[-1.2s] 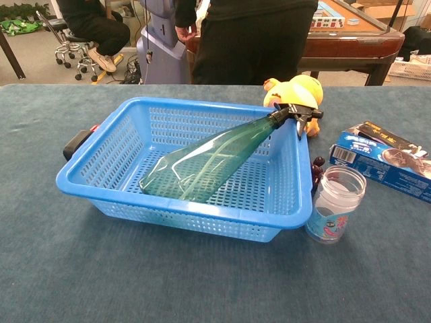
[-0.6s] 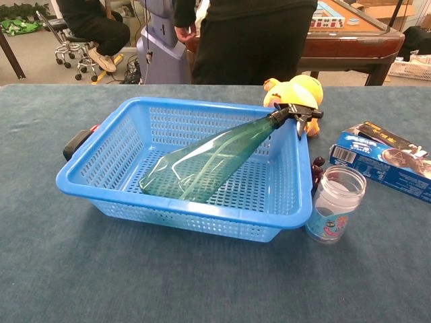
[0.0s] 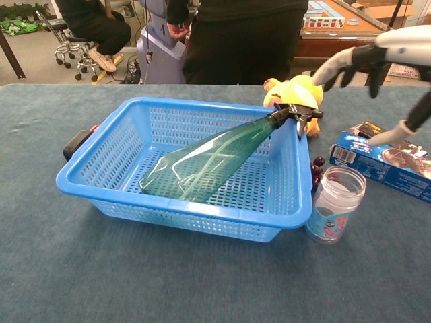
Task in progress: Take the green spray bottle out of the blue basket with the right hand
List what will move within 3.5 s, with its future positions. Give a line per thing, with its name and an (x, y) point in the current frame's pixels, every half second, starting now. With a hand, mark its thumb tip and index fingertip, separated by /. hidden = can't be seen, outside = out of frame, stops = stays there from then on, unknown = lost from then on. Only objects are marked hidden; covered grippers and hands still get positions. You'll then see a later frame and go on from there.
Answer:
green spray bottle: (218, 156) (218, 156) (218, 156) (210, 148) (255, 85) (344, 56) (370, 80) (372, 100)
white and black robot hand: (370, 142)/(315, 82) (263, 150)/(205, 96) (253, 166)/(189, 122) (240, 162)/(193, 126) (274, 104)/(245, 64) (354, 80)/(332, 41) (380, 103)/(365, 65) (379, 113)/(357, 62)

